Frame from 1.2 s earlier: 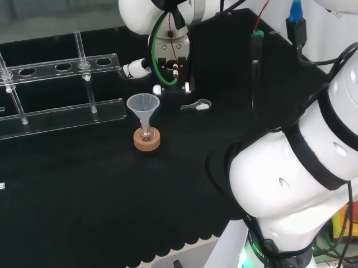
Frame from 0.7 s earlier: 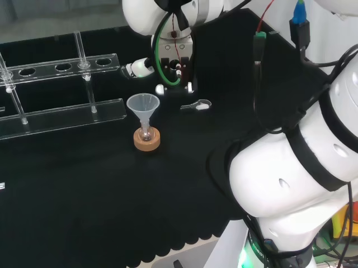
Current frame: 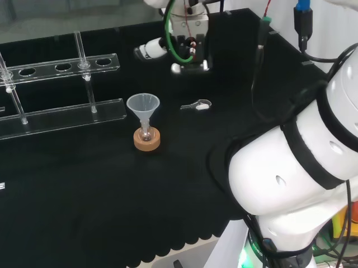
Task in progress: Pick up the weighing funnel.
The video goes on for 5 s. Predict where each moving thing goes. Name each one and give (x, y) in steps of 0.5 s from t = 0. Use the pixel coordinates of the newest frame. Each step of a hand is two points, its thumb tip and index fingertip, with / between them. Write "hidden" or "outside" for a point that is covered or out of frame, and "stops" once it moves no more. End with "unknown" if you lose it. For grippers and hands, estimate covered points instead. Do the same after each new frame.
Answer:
white robot hand: (136, 54)/(171, 42) (167, 59)/(186, 32) (170, 74)/(185, 48) (175, 86)/(188, 61) (183, 96)/(193, 73) (190, 105)/(197, 82) (195, 108)/(201, 87) (194, 109)/(201, 90) (192, 111)/(199, 95) (192, 112)/(199, 98) (191, 111)/(199, 99)

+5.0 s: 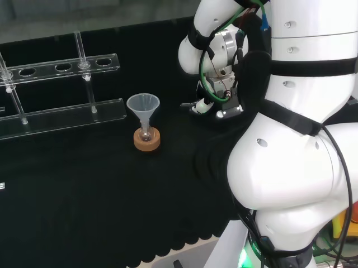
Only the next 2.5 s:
clear glass weighing funnel: (197, 104) (197, 104) (199, 104) (200, 101) (201, 95) (201, 89)
white robot hand: (191, 111)/(199, 99) (191, 111)/(199, 99) (192, 111)/(199, 99) (193, 107)/(200, 95) (194, 102)/(201, 90) (194, 97)/(201, 84)

